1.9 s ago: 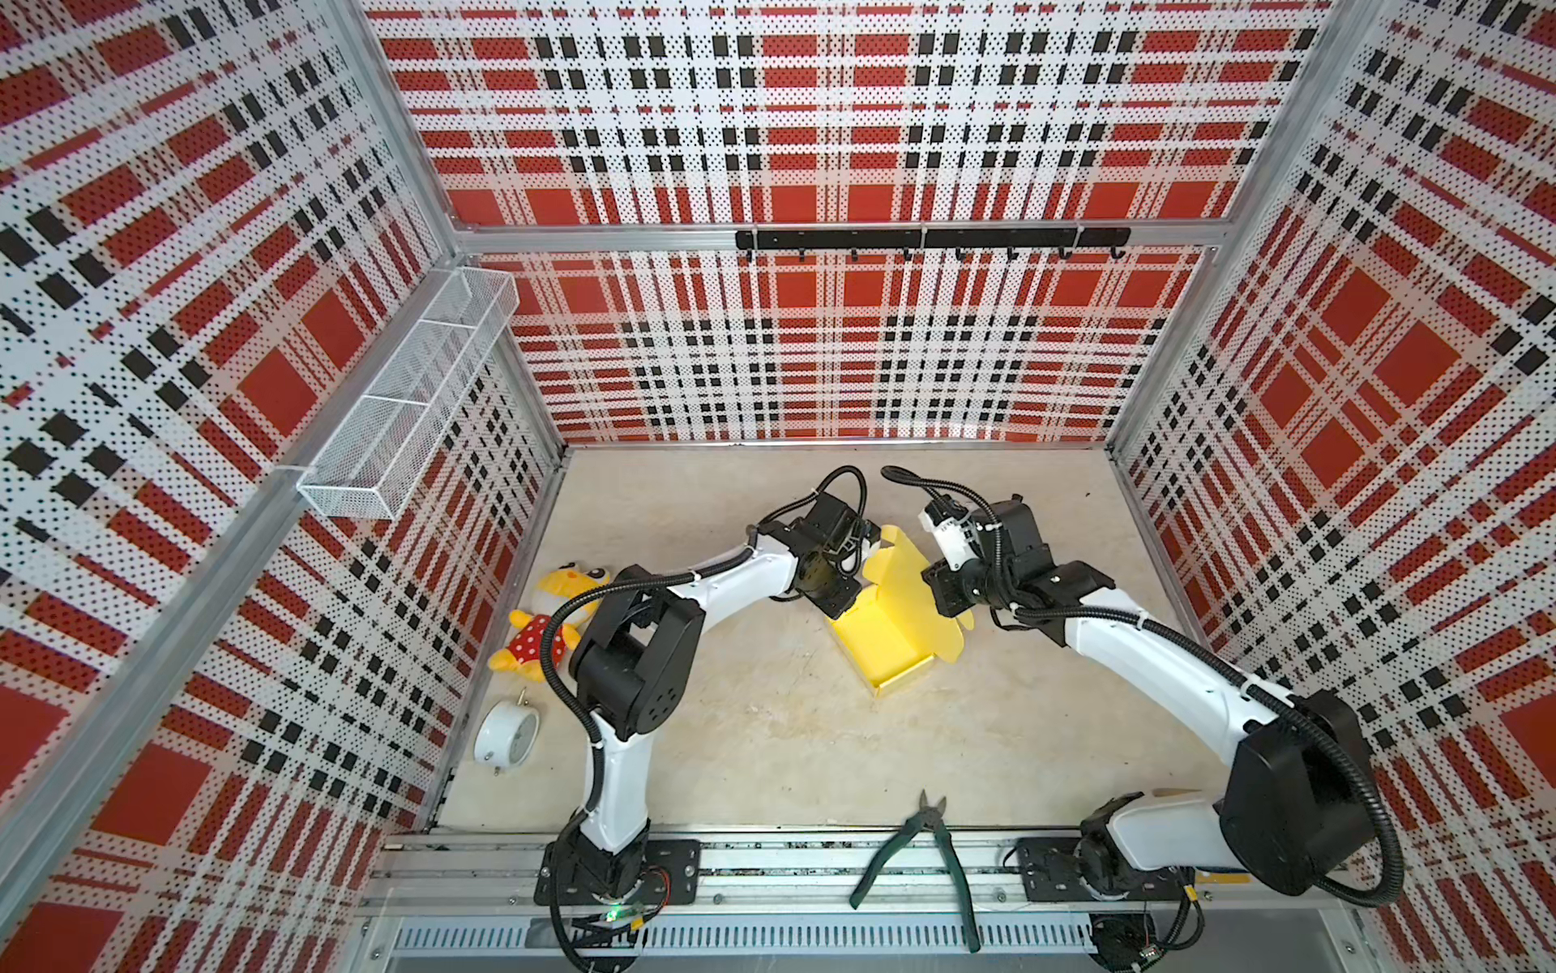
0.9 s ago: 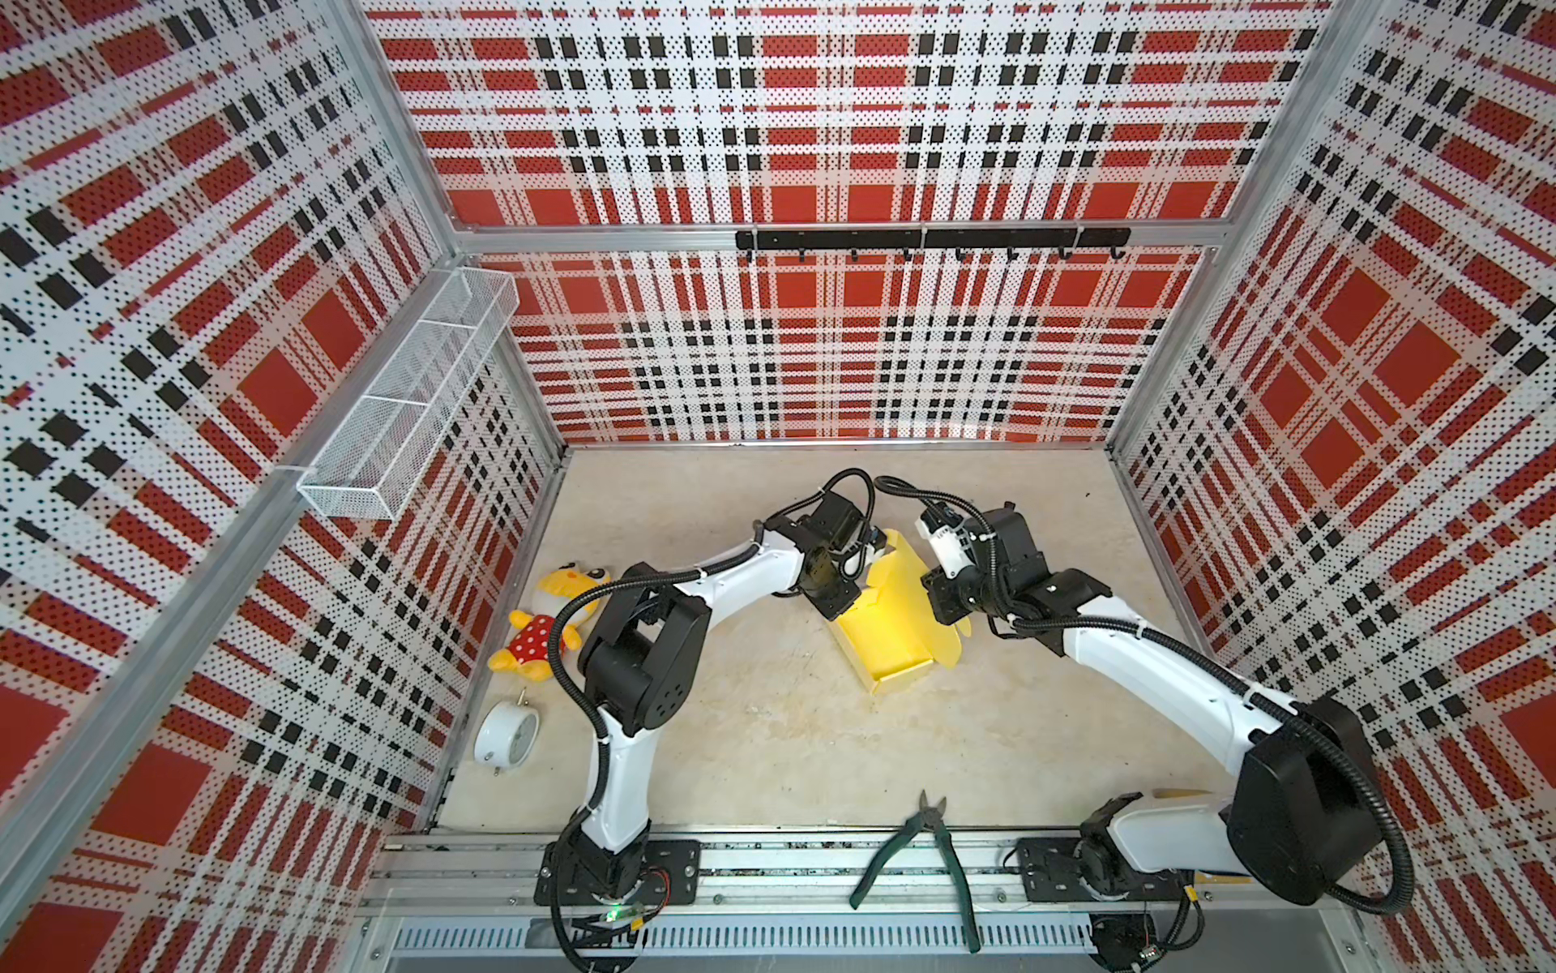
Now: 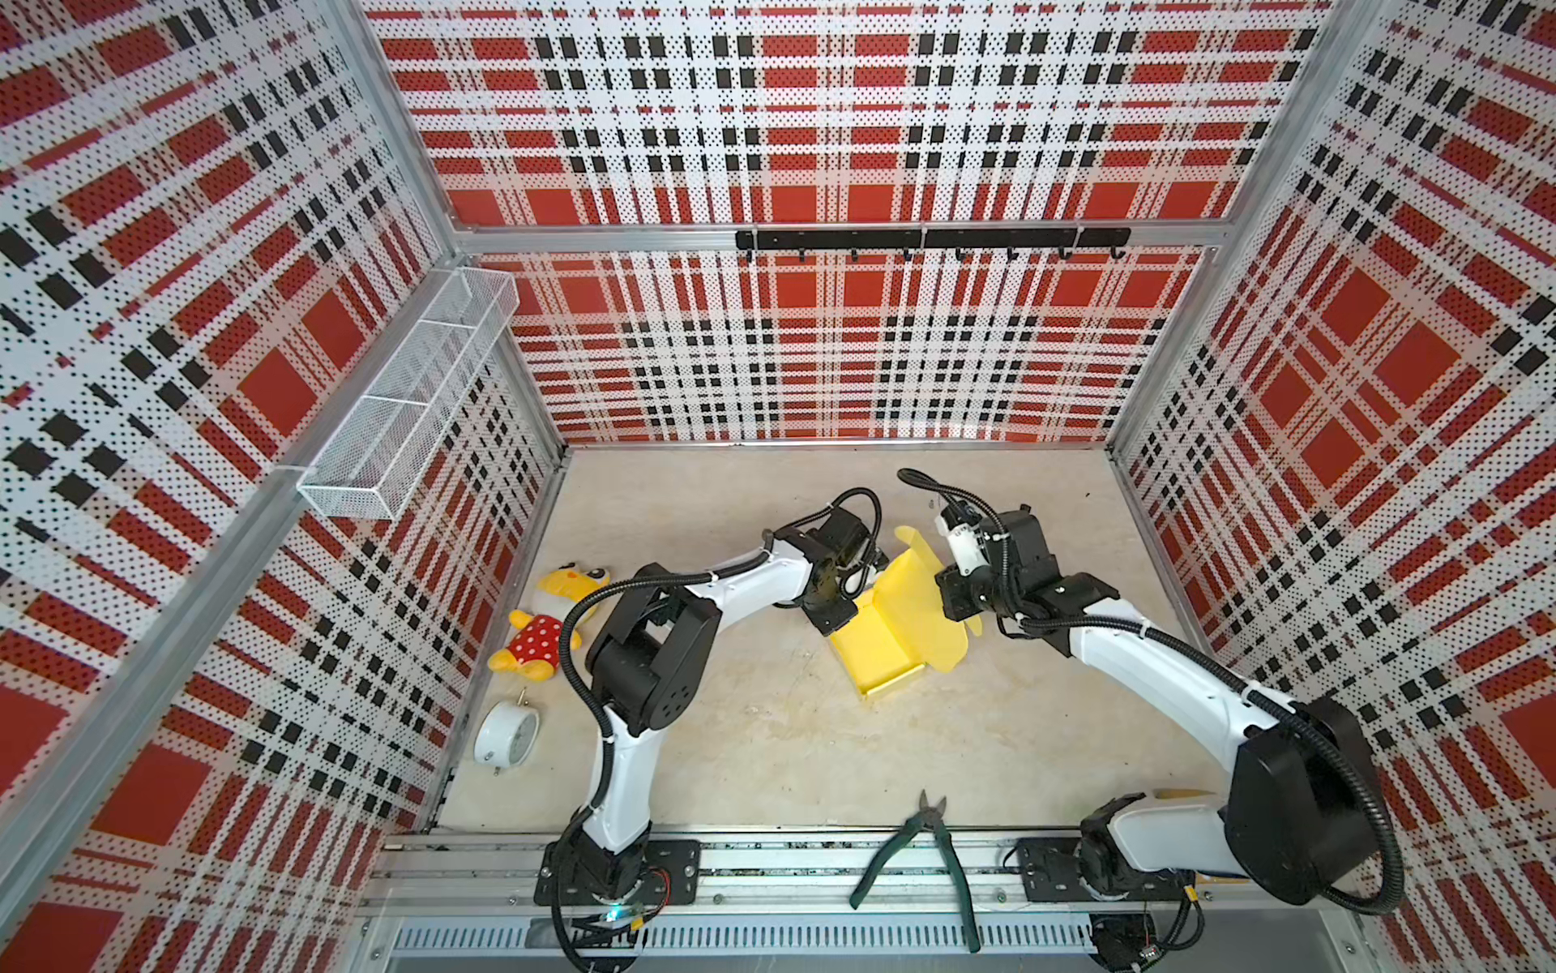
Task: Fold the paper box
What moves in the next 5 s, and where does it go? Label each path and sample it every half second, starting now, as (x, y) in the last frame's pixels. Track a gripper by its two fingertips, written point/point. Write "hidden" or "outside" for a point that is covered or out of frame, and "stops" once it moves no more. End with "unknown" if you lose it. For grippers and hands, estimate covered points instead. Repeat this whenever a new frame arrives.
yellow paper box: (902, 618) (895, 618) (887, 618) (880, 618) (851, 600) stops
robot's left gripper: (832, 615)/(833, 616) (833, 615)/(836, 619) (828, 597)/(844, 615) (810, 546)/(836, 568) (767, 547)/(796, 565) (726, 546)/(766, 562) (720, 550)/(763, 566) (714, 550)/(759, 565) stops
robot's right gripper: (938, 579)/(938, 578) (935, 579)/(936, 579) (927, 580)/(929, 579) (904, 576)/(906, 574) (858, 553)/(858, 553) (857, 551)/(872, 527) (919, 540)/(972, 519) (948, 572)/(998, 583) (936, 588)/(980, 605) (932, 589)/(968, 602) (944, 598)/(972, 608)

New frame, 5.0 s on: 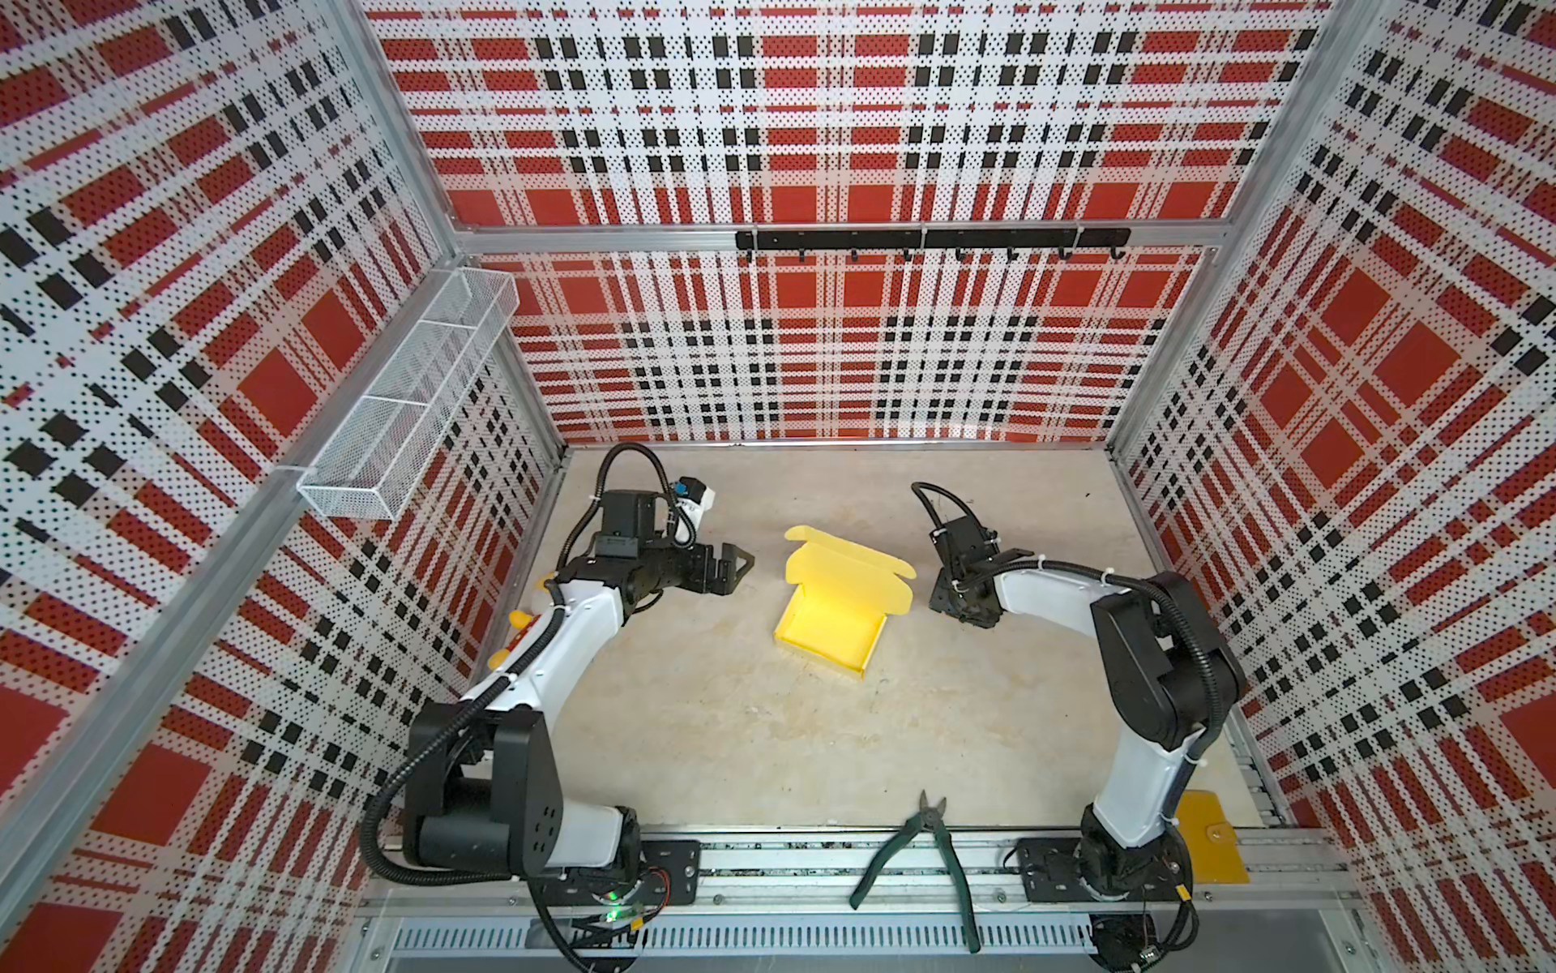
small yellow block: hidden hidden (943, 601) (943, 601) hidden hidden hidden hidden hidden hidden (824, 640)
robot's right gripper: (944, 598)/(972, 608) (941, 596)/(976, 608) (930, 587)/(957, 596) (937, 594)/(953, 599) (956, 583)/(973, 587) (897, 561)/(915, 558) (823, 596)/(838, 589) (814, 624)/(828, 617) (815, 639)/(835, 628) (815, 630)/(843, 614) (865, 543)/(908, 521)

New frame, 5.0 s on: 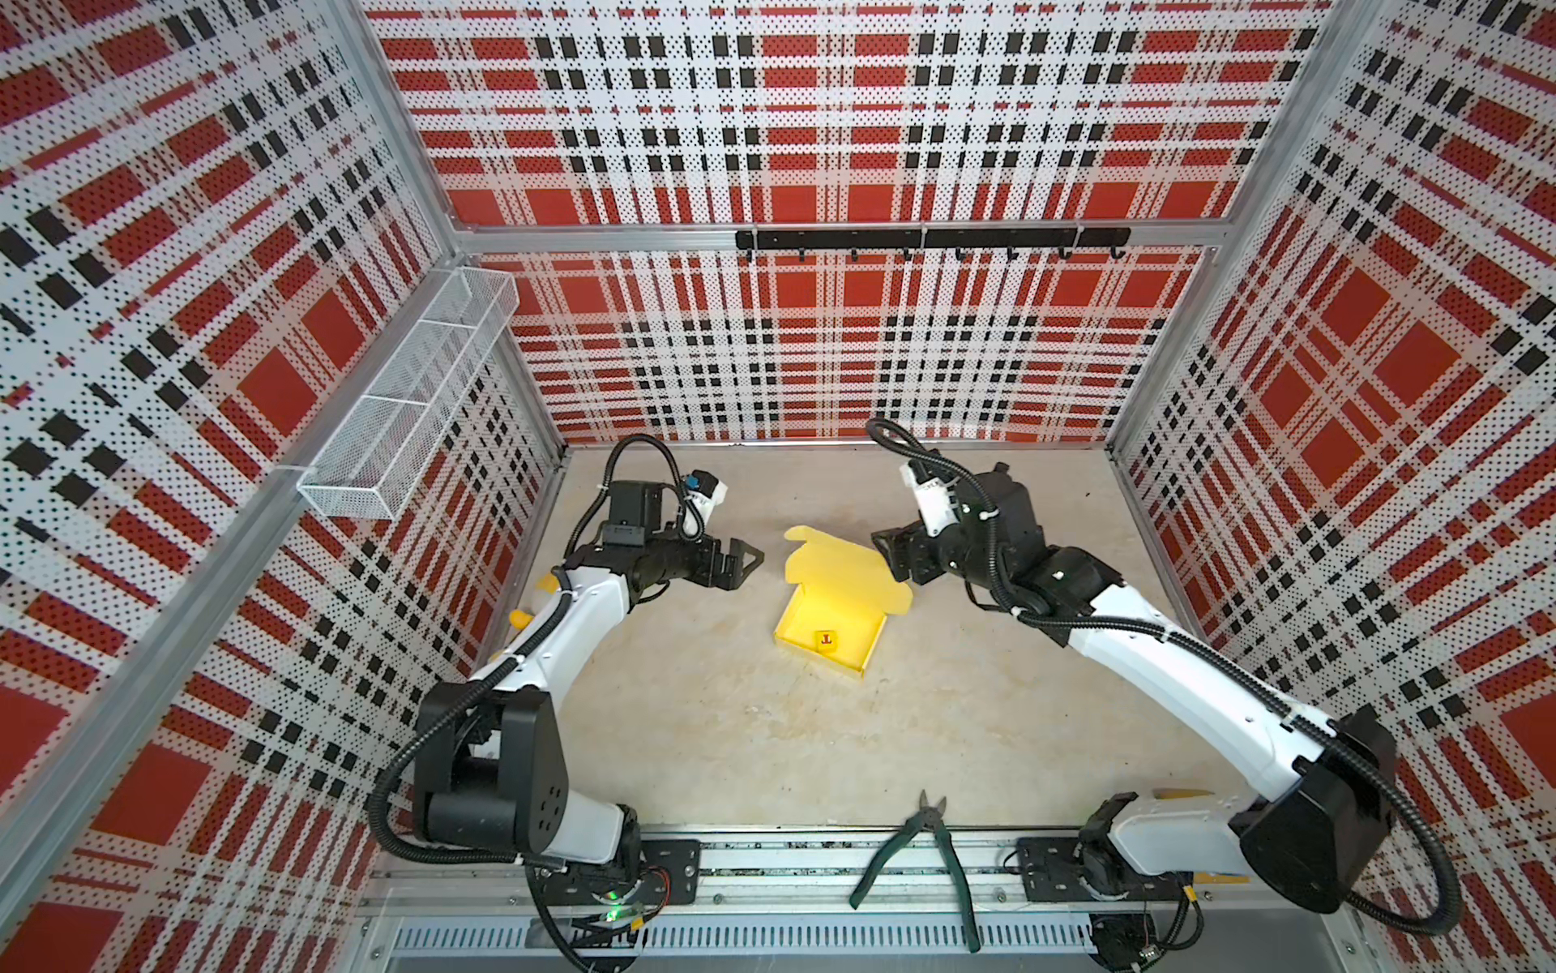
yellow paper box: (841, 598) (841, 598) (841, 598) (840, 600) (839, 603) (840, 610) (844, 617) (841, 623) (832, 629) (822, 635) (810, 637)
robot's left gripper: (718, 543)/(760, 557) (751, 536)/(788, 558) (768, 565)/(800, 578) (789, 558)/(805, 563) (793, 559)/(805, 564) (795, 547)/(808, 554) (815, 562)/(822, 567) (818, 566)/(822, 569) (824, 571)/(826, 573) stops
robot's right gripper: (873, 539)/(917, 517) (946, 538)/(993, 524) (928, 587)/(967, 576) (911, 593)/(942, 585) (905, 610)/(931, 604) (898, 618)/(922, 612) (899, 627)/(922, 620) (906, 646)/(929, 638) (887, 660)/(905, 643) (862, 665)/(878, 643) (845, 672)/(859, 641)

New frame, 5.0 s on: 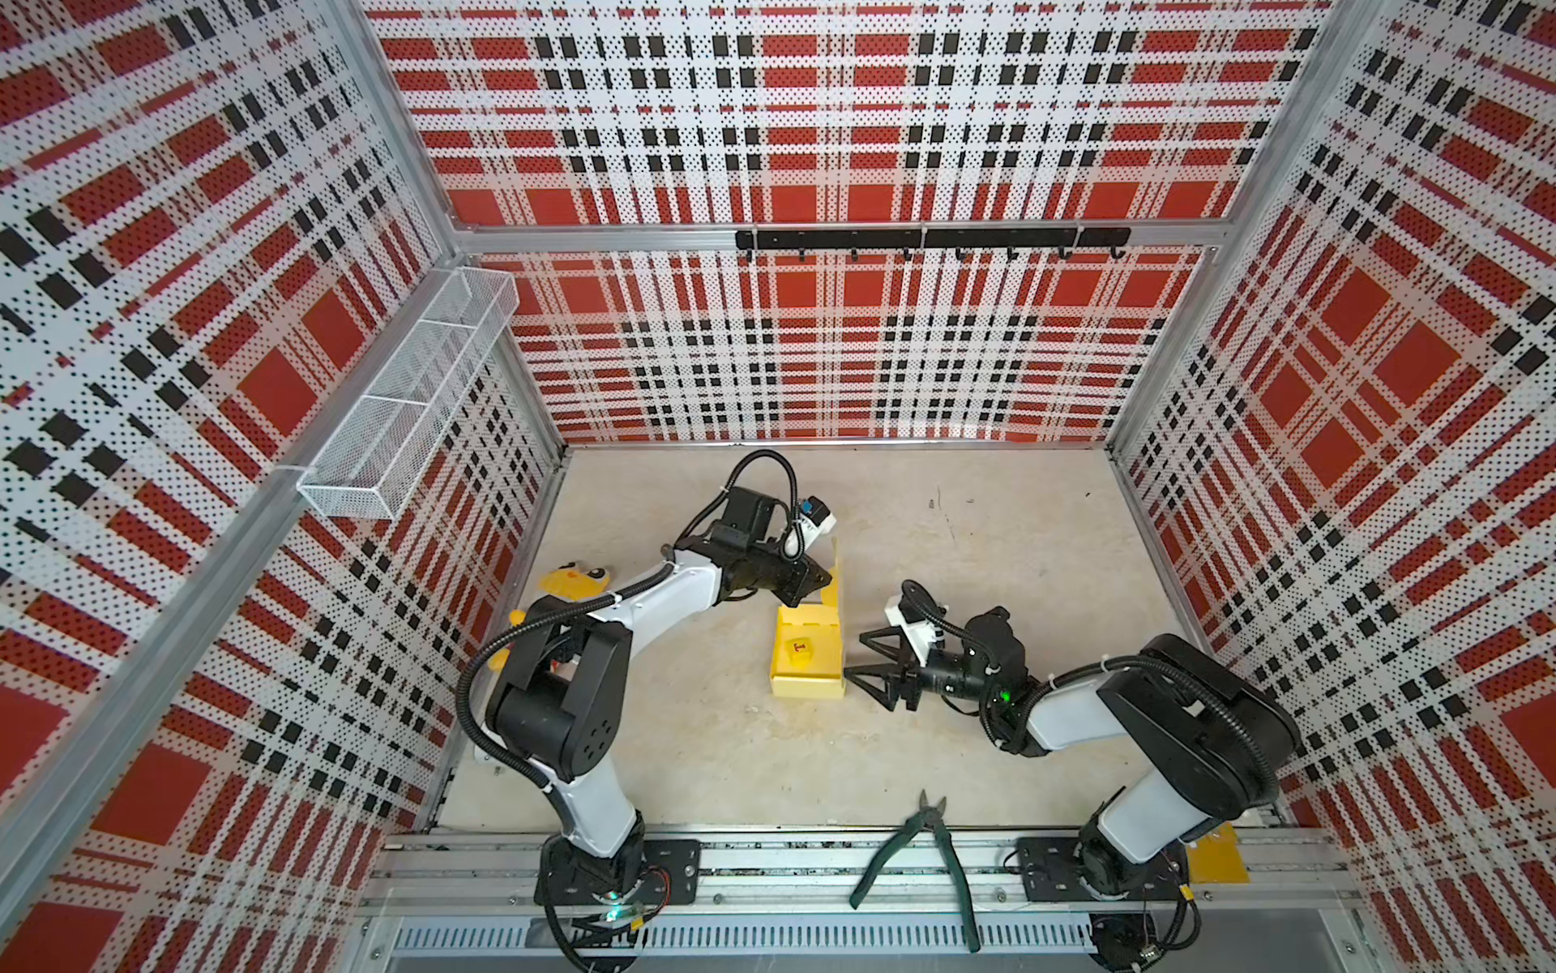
yellow paper box: (810, 637) (805, 637) (814, 639) (832, 637) (854, 634) (868, 632) (873, 622) (873, 594) stops
small yellow block: (797, 647) (797, 628) (802, 631) (812, 631) (825, 634) stops
robot's right gripper: (845, 672)/(859, 641) (837, 673)/(850, 637) (830, 671)/(846, 634) (841, 649)/(865, 618) (848, 634)/(881, 607) (893, 665)/(929, 619) (970, 614)/(1024, 593) (965, 587)/(1012, 573) (933, 561)/(969, 546) (944, 579)/(983, 568) (925, 566)/(958, 559)

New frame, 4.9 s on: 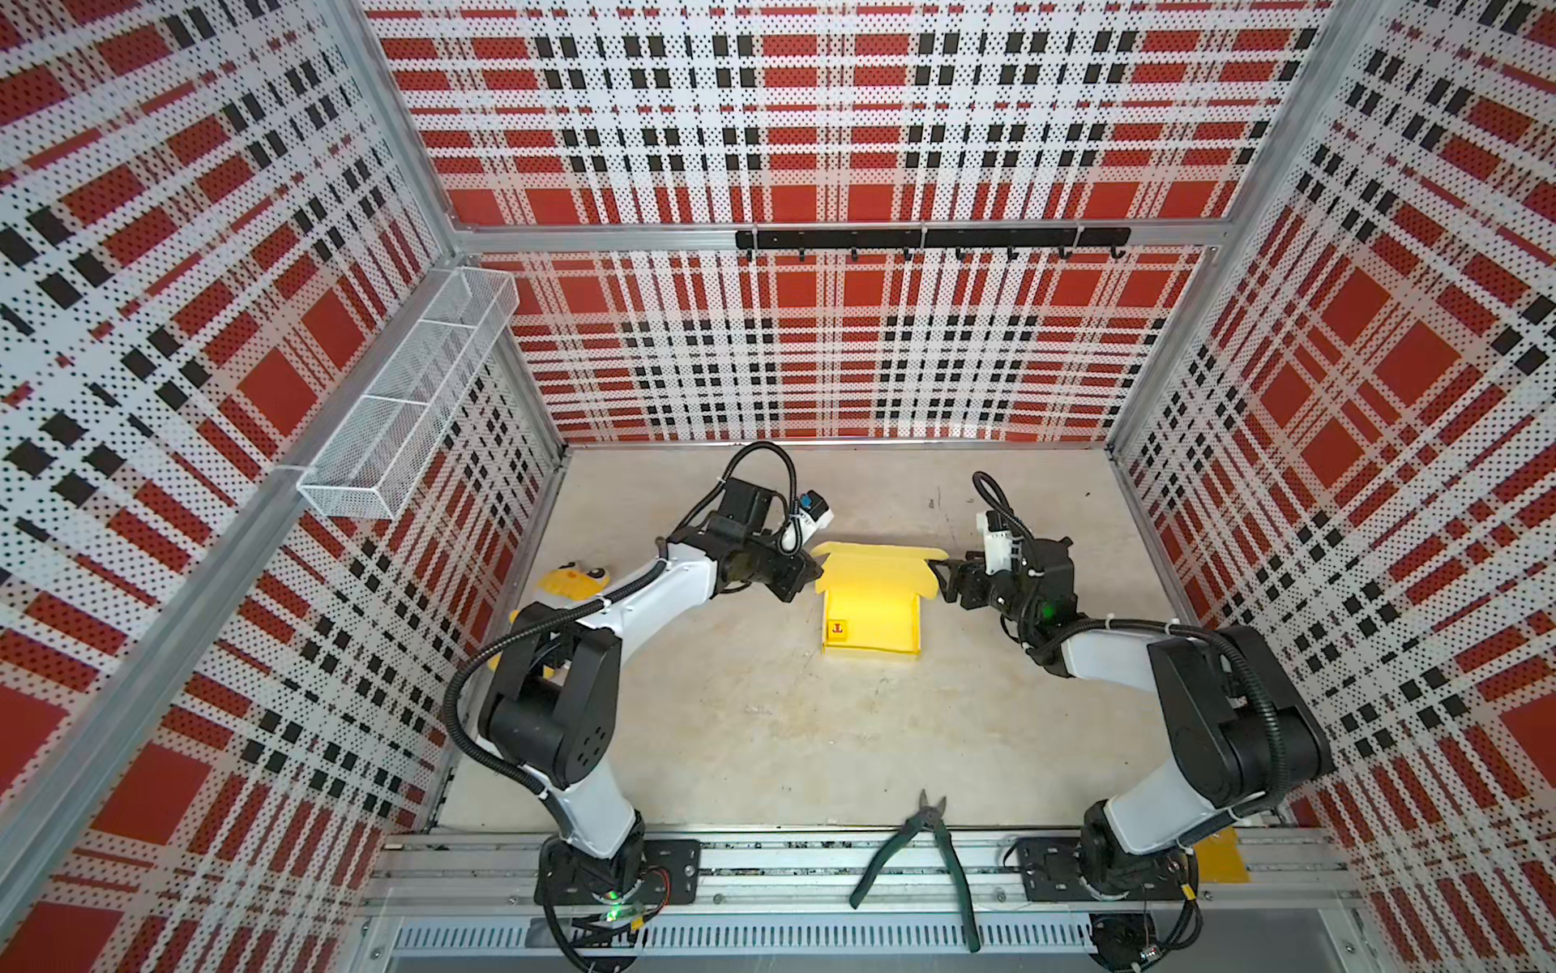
yellow paper box: (875, 596) (860, 609) (837, 621) (824, 622) (820, 619) (821, 617) (820, 615) stops
small yellow block: (836, 630) (819, 624) (806, 616) (801, 610) (800, 606) (801, 600) (803, 596) (805, 594) hidden hidden hidden
robot's left gripper: (821, 573)/(821, 573) (819, 568)/(819, 568) (819, 567)/(819, 567) (819, 567)/(819, 567) (816, 572)/(816, 572) (808, 576)/(808, 576) (818, 568)/(818, 568) (815, 568)/(815, 568) (803, 607)/(803, 607) (798, 595)/(805, 598) (766, 564)/(792, 573)
robot's right gripper: (929, 563)/(963, 556) (914, 600)/(945, 587) (889, 632)/(915, 613) (865, 655)/(885, 631) (853, 654)/(868, 633) stops

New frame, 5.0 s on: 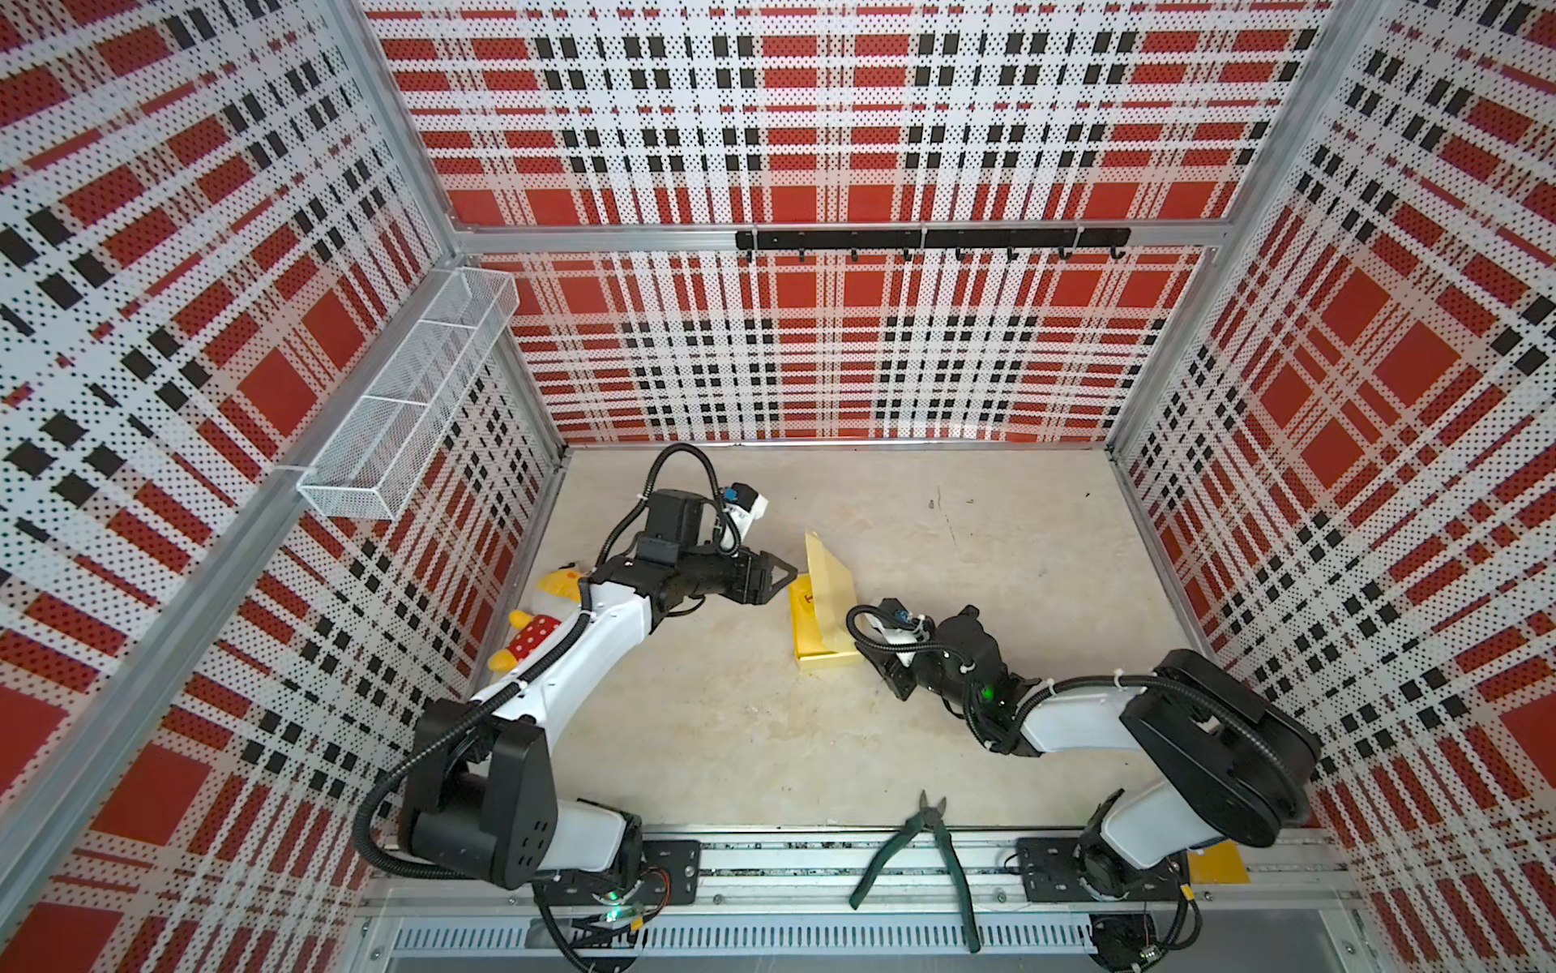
yellow paper box: (827, 606) (827, 606) (827, 606) (822, 609) (817, 613) (812, 620) (810, 620) (812, 613) (808, 636) (801, 668) (816, 699)
robot's left gripper: (769, 564)/(795, 573) (798, 583)/(826, 592) (787, 589)/(815, 596) (774, 602)/(807, 611) (763, 590)/(799, 599) (734, 572)/(770, 578) (711, 561)/(749, 565) (708, 557)/(745, 562) (709, 555)/(745, 561) (751, 565)/(782, 578) (778, 603)/(796, 615)
robot's right gripper: (856, 645)/(871, 626) (868, 642)/(891, 616) (857, 603)/(890, 577) (821, 581)/(840, 569) (807, 599)/(823, 590) (806, 610)/(821, 601) (809, 611)/(825, 600) (806, 616)/(822, 604) (804, 632)/(818, 619) (803, 680)/(810, 658) (820, 707)/(822, 683)

